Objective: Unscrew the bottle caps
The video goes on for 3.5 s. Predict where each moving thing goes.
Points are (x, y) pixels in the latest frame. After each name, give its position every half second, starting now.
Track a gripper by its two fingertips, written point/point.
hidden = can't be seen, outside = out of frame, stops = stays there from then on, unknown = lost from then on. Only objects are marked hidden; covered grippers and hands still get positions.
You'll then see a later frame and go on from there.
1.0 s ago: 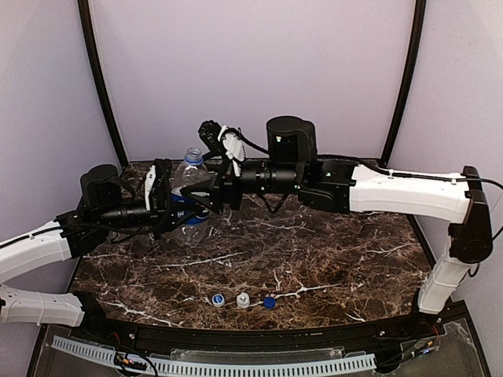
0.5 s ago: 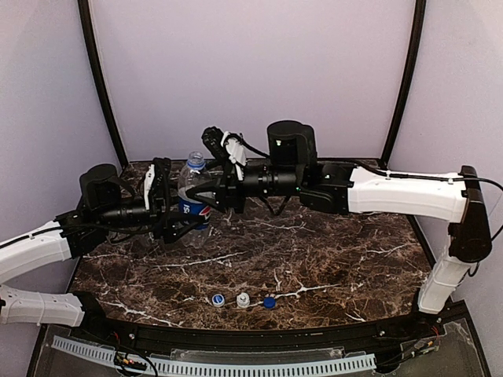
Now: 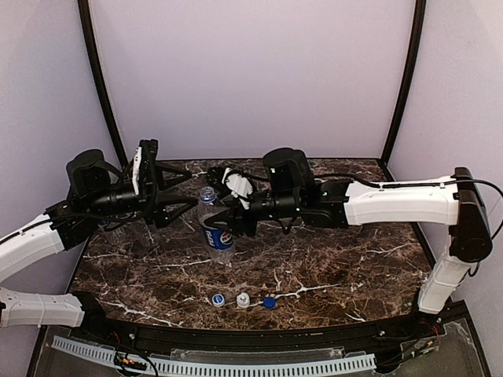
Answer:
clear Pepsi bottle with blue label: (216, 225) (210, 227) (198, 222) (171, 211) stops
robot's left gripper: (191, 175)/(196, 201) (200, 189)/(202, 202) (197, 184)/(200, 192) (163, 176)/(170, 180) (161, 183)/(167, 185) (156, 181)/(173, 190) (144, 161)/(166, 175) (93, 181)/(120, 186)
robot's right gripper: (207, 222)/(213, 204) (198, 225)/(203, 207) (196, 228)/(208, 194) (202, 219)/(219, 186) (202, 219)/(219, 186) (202, 220)/(218, 187) (235, 191)/(260, 170) (347, 185)/(377, 183)

